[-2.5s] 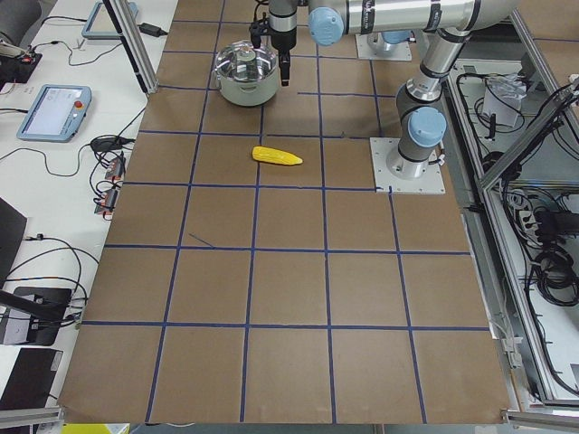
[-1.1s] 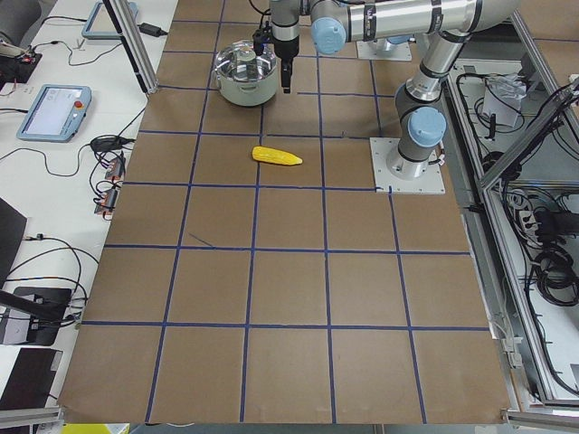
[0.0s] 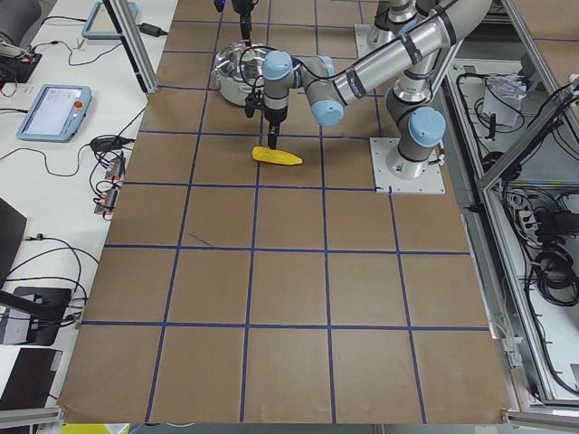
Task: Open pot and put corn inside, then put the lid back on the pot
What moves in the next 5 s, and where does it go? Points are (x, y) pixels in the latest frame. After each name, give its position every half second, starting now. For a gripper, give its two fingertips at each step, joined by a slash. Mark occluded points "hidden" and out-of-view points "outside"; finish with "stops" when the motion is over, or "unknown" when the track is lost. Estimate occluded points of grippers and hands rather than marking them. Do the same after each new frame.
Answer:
yellow corn cob: (276, 156) (276, 156) (276, 156) (276, 155) (276, 155) (276, 136) (277, 101) (277, 67) (259, 56) (248, 52) (247, 59)
glass pot lid: (245, 60) (245, 60) (245, 55) (244, 46) (244, 38) (243, 30) (243, 21) (242, 13) hidden hidden hidden
robot's left gripper: (274, 148)/(277, 130) (266, 156)/(270, 138) (264, 161)/(268, 142) (265, 163)/(269, 146) (263, 160)/(265, 151) (267, 148)/(268, 143) (266, 104)/(265, 99) (266, 71)/(265, 67) (253, 58)/(251, 54) (234, 55)/(233, 51) (232, 59)/(231, 56)
robot's right gripper: (250, 48)/(251, 34) (246, 59)/(248, 45) (245, 60)/(247, 48) (246, 58)/(247, 50) (245, 45)/(246, 37) (241, 21)/(242, 14) (242, 7)/(242, 0) stops

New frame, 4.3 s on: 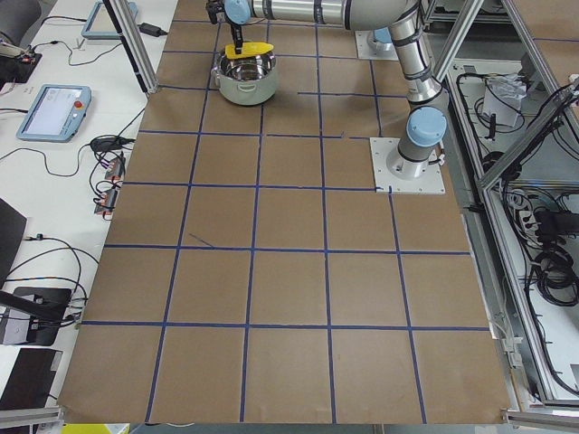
yellow corn cob: (248, 50) (247, 57) (247, 63) (246, 70) stops
robot's left gripper: (239, 55)/(238, 51) (232, 57)/(231, 54) (232, 60)/(232, 57) (232, 63)/(232, 54) (228, 64)/(230, 50) (235, 80)/(240, 64) (259, 96)/(261, 78) (269, 96)/(270, 78) (274, 96)/(275, 78) stops
robot's right gripper: (245, 7)/(245, 2) (245, 7)/(245, 1) (245, 6)/(244, 0) (245, 5)/outside outside (238, 0)/outside (243, 20)/(243, 12) (246, 38)/(247, 31) (242, 49)/(243, 41) stops

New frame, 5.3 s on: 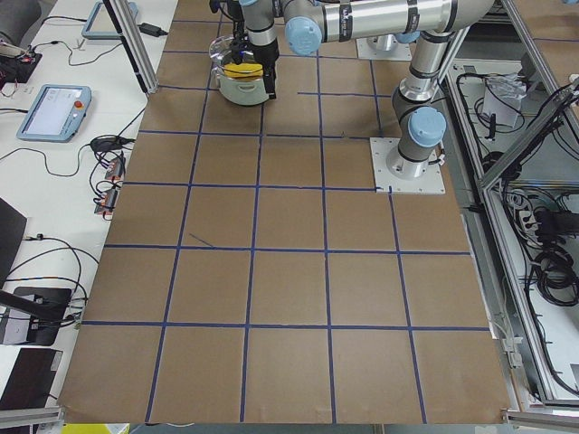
robot's left gripper: (274, 99)/(273, 80) (275, 98)/(274, 80) (279, 96)/(276, 79) (283, 96)/(279, 78) (291, 99)/(287, 81) (290, 98)/(286, 80) (287, 94)/(282, 76) stops
robot's right gripper: (240, 52)/(242, 45) (241, 53)/(243, 45) (243, 57)/(244, 49) (245, 58)/(246, 50) (245, 58)/(246, 50) (243, 57)/(244, 46) (241, 33)/(240, 20) outside outside stops

